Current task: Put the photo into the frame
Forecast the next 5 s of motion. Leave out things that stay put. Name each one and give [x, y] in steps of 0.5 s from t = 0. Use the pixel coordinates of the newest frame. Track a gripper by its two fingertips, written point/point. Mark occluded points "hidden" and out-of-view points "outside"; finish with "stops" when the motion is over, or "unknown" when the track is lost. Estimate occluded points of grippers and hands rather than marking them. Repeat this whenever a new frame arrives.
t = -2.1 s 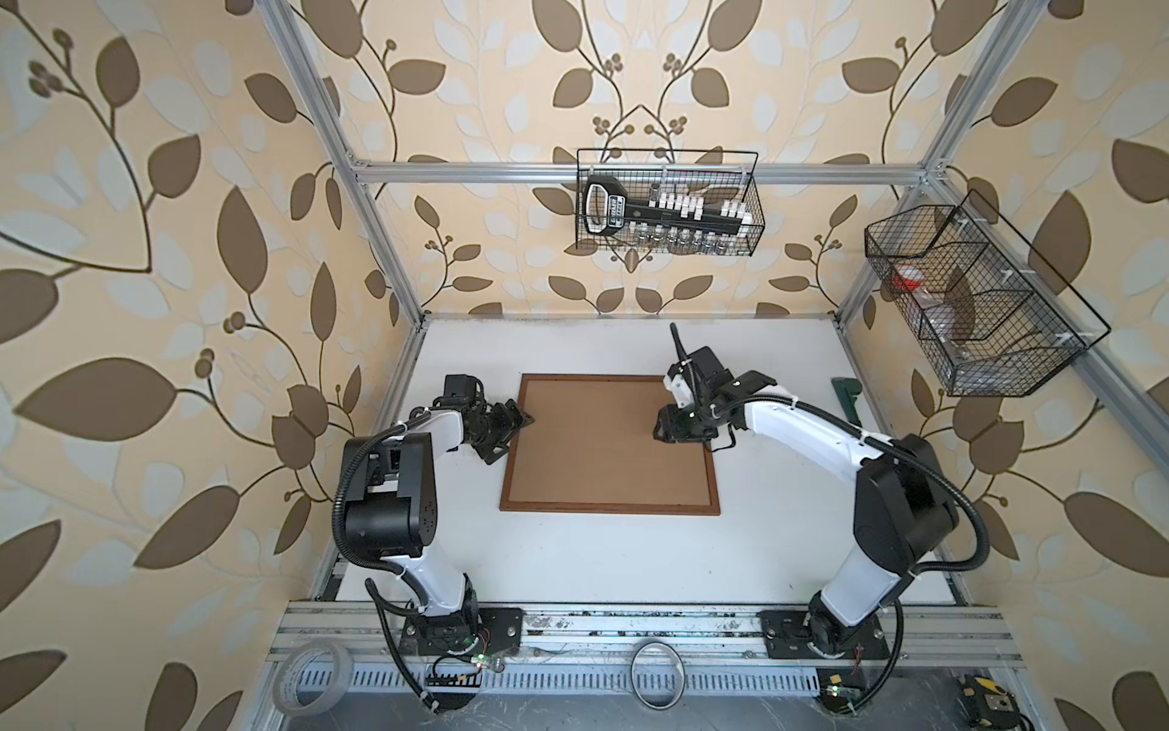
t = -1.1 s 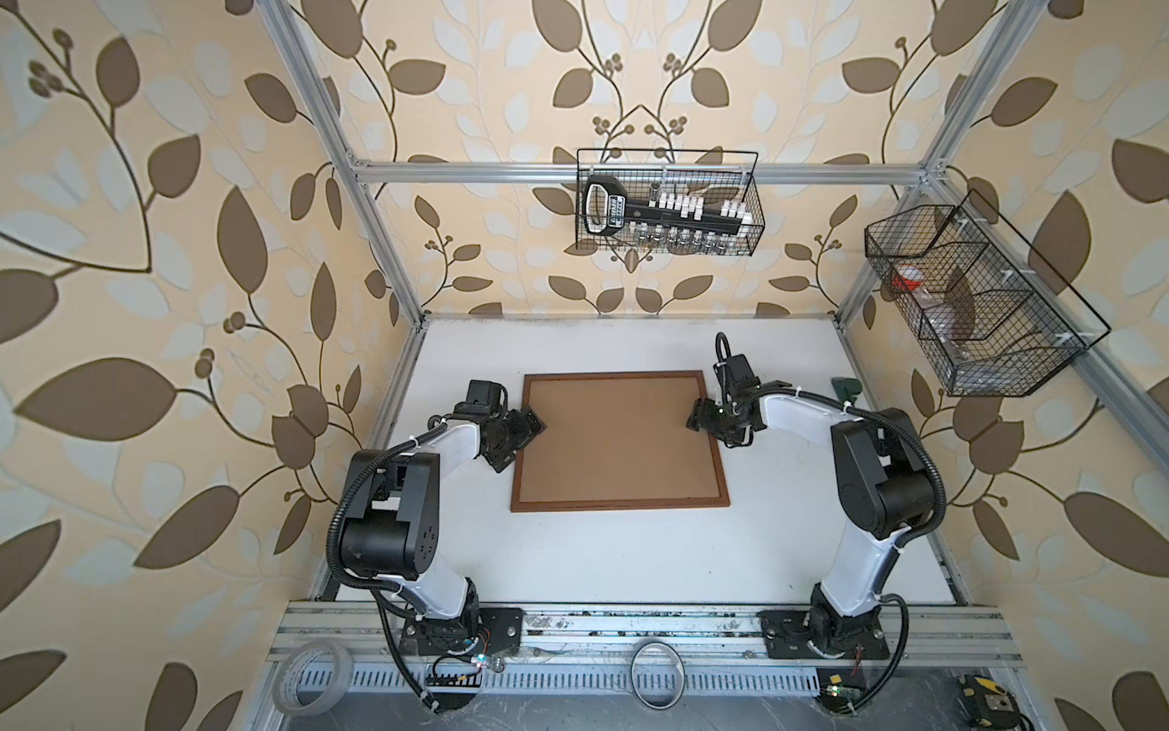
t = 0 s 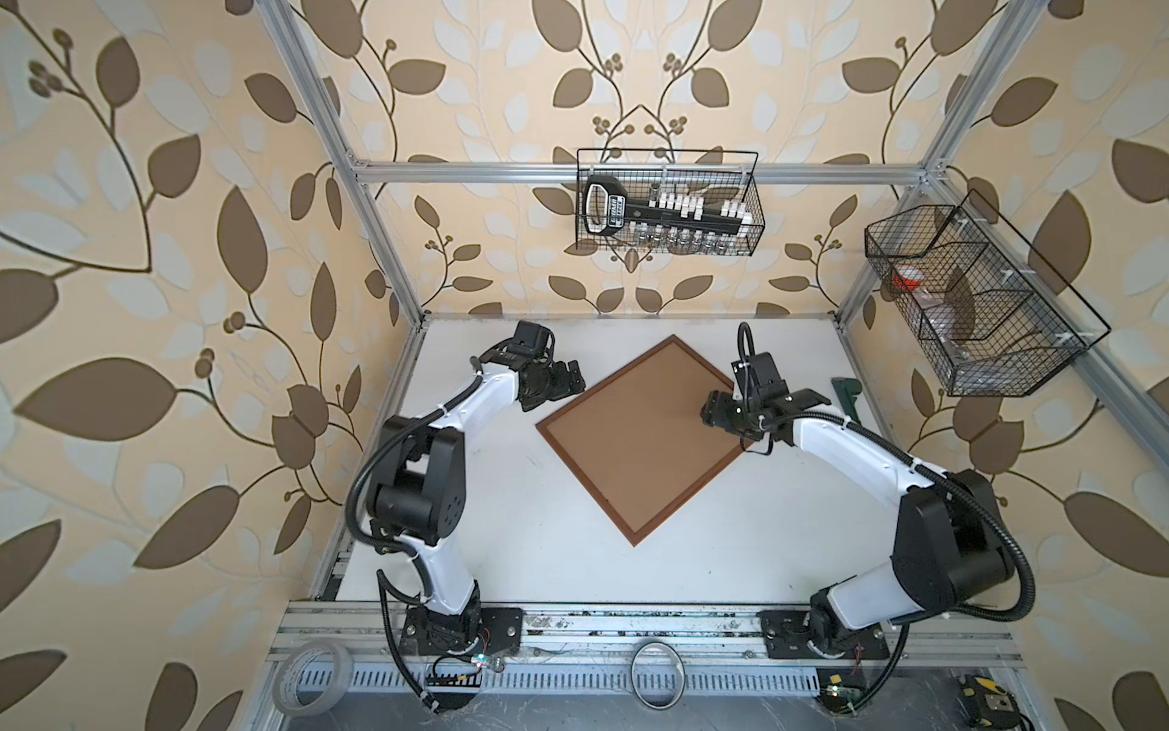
brown wooden picture frame: [656, 429] [656, 429] [634, 439] [633, 449] [632, 455] [640, 452] [660, 445] stops
left gripper: [583, 389]/[577, 376] [592, 389]/[588, 380] [581, 433]/[577, 426] [561, 469]/[560, 460] [551, 496]/[551, 488] [574, 494]/[571, 485] [600, 486]/[598, 478] [597, 490]/[597, 484] stops
right gripper: [701, 418]/[705, 409] [703, 451]/[709, 444] [683, 424]/[687, 417] [685, 439]/[688, 432] [689, 451]/[690, 444] [694, 452]/[696, 444] [709, 448]/[711, 441] stops

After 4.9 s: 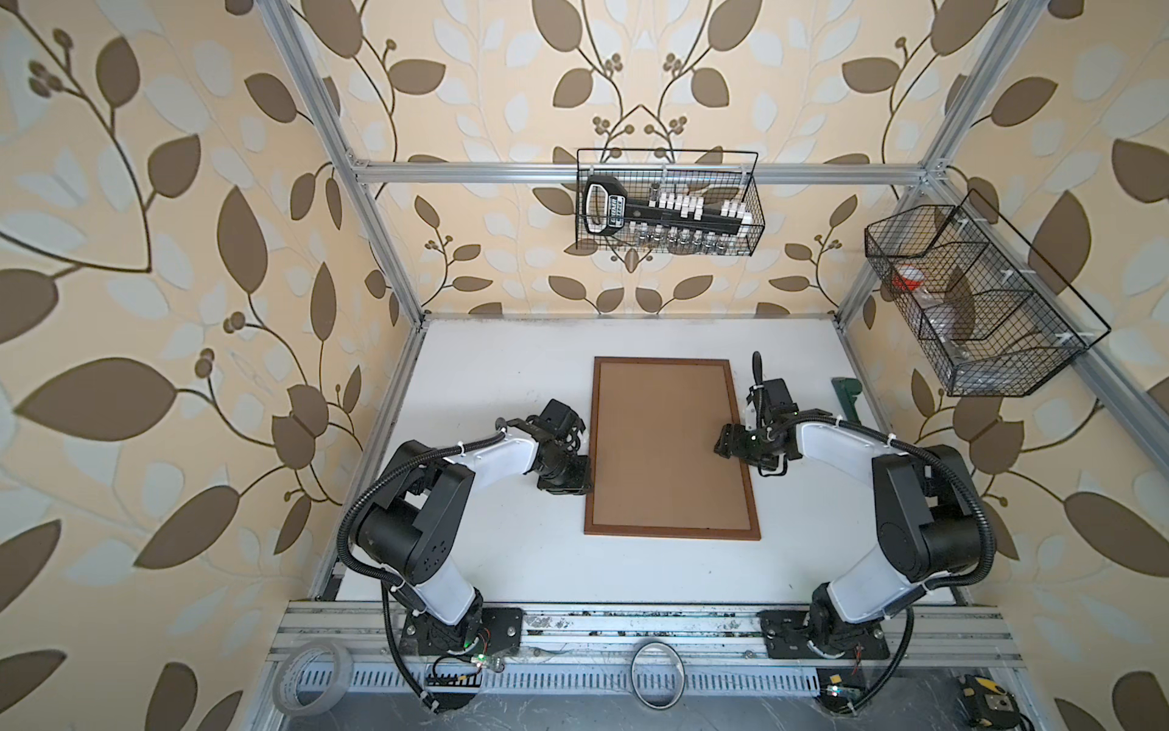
left gripper: [590, 492]/[590, 486] [594, 492]/[594, 486] [595, 490]/[597, 484] [591, 457]/[592, 452] [588, 431]/[588, 426] stops

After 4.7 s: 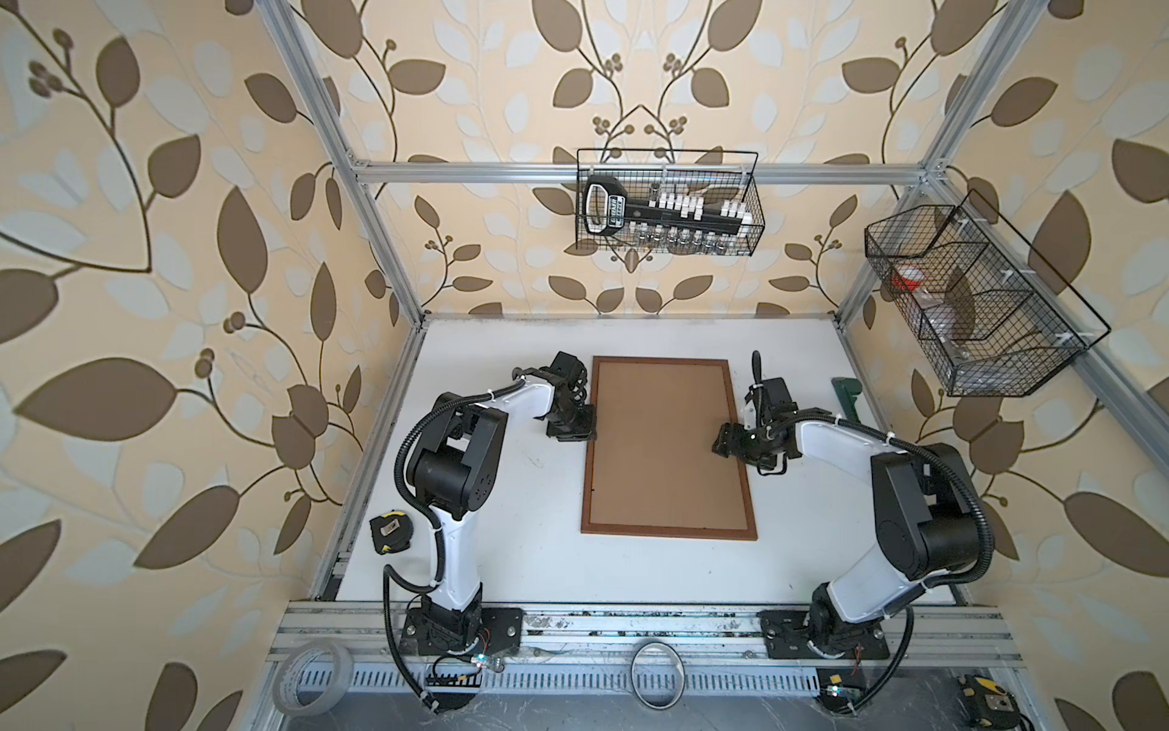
left gripper: [594, 437]/[594, 431] [586, 431]/[586, 426] [587, 433]/[587, 427] [590, 434]/[591, 429] [595, 432]/[598, 427] [600, 425]/[603, 419] [597, 406]/[599, 399] [589, 389]/[590, 384] [594, 386]/[595, 380] [588, 384]/[589, 379] [584, 381]/[584, 376]

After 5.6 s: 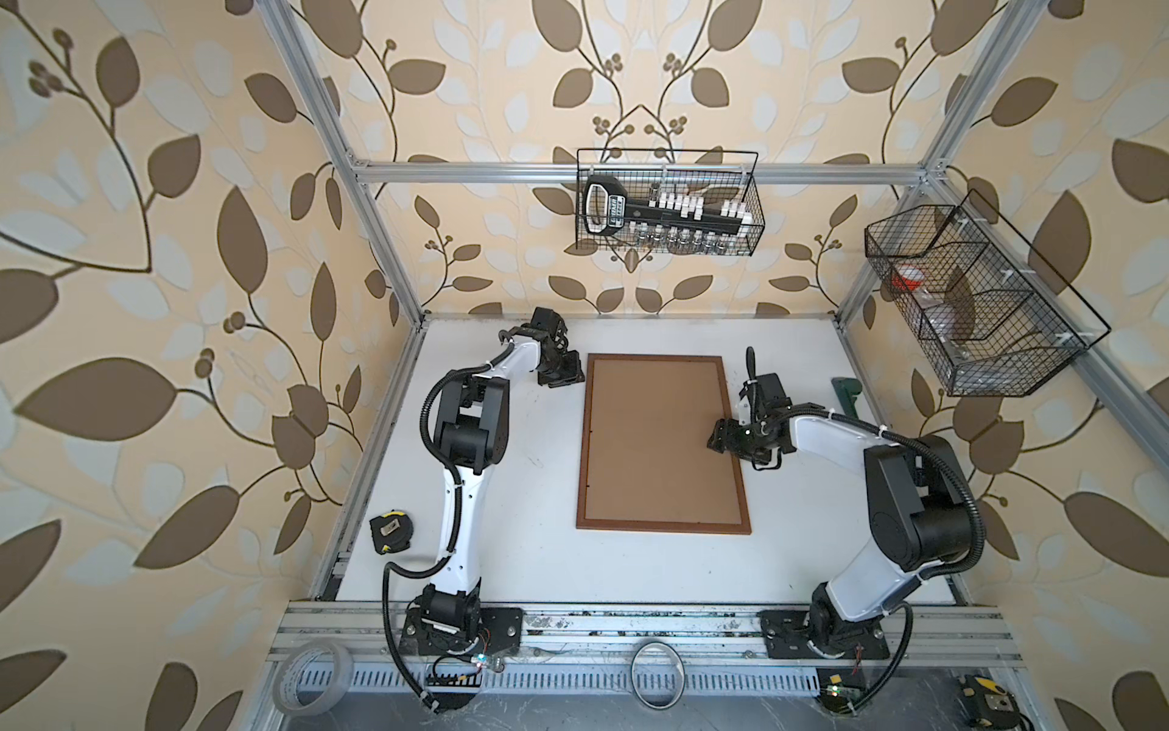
left gripper: [583, 380]/[583, 375] [584, 382]/[584, 376] [587, 382]/[587, 376] [589, 382]/[589, 376] [595, 384]/[596, 378] [602, 386]/[604, 380] [605, 388]/[606, 380] [587, 394]/[584, 384] [578, 405]/[575, 397] [583, 420]/[583, 412] [583, 422]/[583, 415]
right gripper: [709, 448]/[711, 440] [709, 448]/[711, 440] [709, 448]/[711, 440] [709, 448]/[711, 440] [709, 448]/[711, 440] [710, 446]/[712, 438] [719, 430]/[722, 421] [729, 405]/[732, 397] [733, 386]/[736, 379] [729, 383]/[731, 376] [726, 381]/[727, 375]

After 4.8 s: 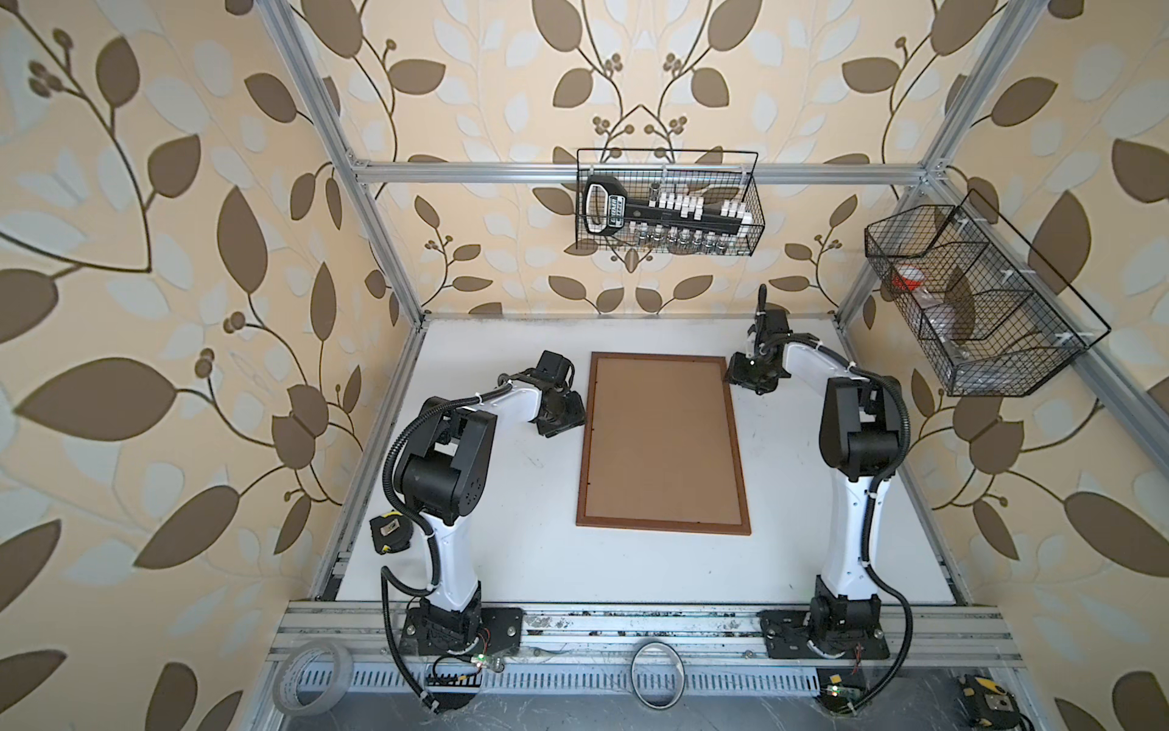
brown wooden picture frame: [659, 439] [659, 439] [659, 439] [658, 439] [656, 440] [654, 440] [651, 454] [648, 468] [647, 473] [641, 473] [620, 467]
left gripper: [583, 422]/[583, 415] [583, 422]/[583, 415] [583, 422]/[583, 415] [588, 417]/[587, 409] [594, 411]/[591, 404] [599, 406]/[595, 398] [592, 394]/[587, 384] [584, 381]/[579, 369] [563, 435]/[557, 422] [570, 453]/[563, 440] [556, 433]/[550, 424]
right gripper: [727, 380]/[729, 375] [723, 382]/[723, 376] [720, 380]/[720, 375] [720, 402]/[720, 396] [720, 424]/[721, 417] [720, 446]/[722, 439] [714, 438]/[716, 429] [707, 429]/[711, 420] [747, 437]/[749, 428] [714, 462]/[718, 455] [704, 473]/[706, 464]

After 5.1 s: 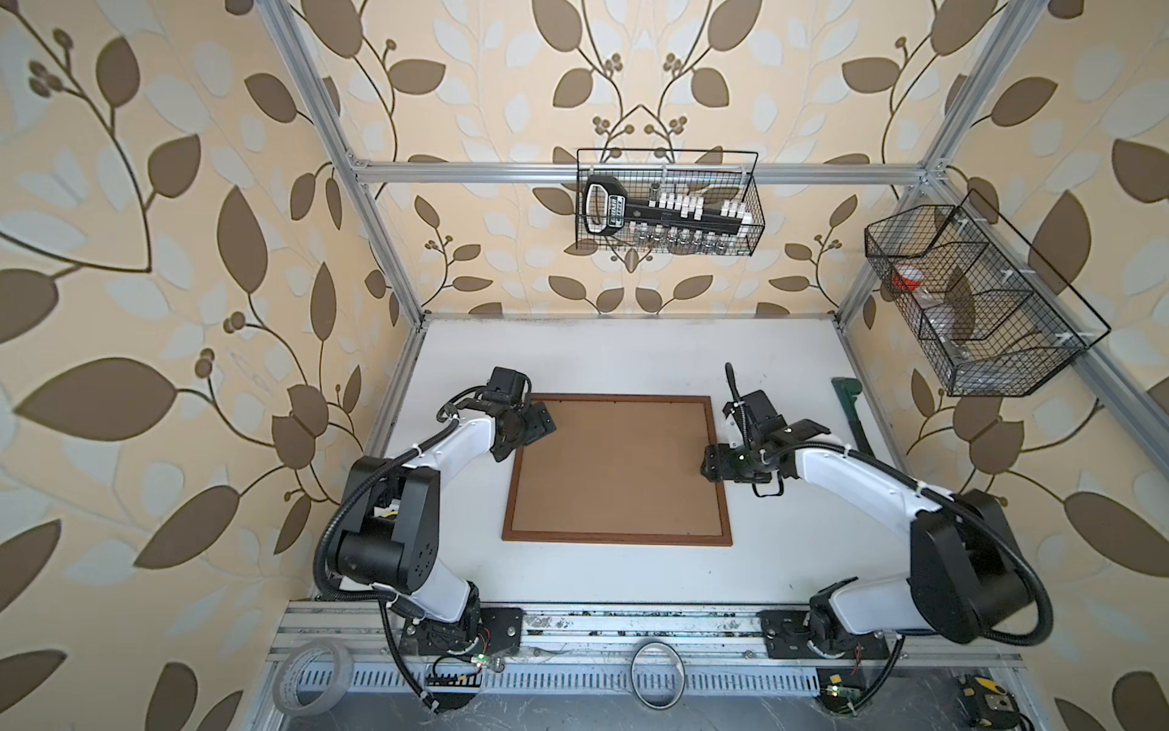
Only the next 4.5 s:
left gripper: [553, 429]/[548, 420] [535, 446]/[530, 437] [537, 446]/[532, 437] [538, 449]/[533, 441] [539, 447]/[533, 439] [539, 443]/[533, 435] [537, 442]/[532, 435] [537, 442]/[532, 435] [533, 451]/[528, 442] [535, 464]/[530, 455]
right gripper: [701, 475]/[703, 466] [725, 499]/[723, 492] [723, 503]/[722, 495] [716, 504]/[714, 497] [718, 476]/[717, 469] [723, 441]/[723, 434] [714, 438]/[714, 431] [703, 435]/[703, 428] [701, 436]/[703, 428] [705, 444]/[707, 437]

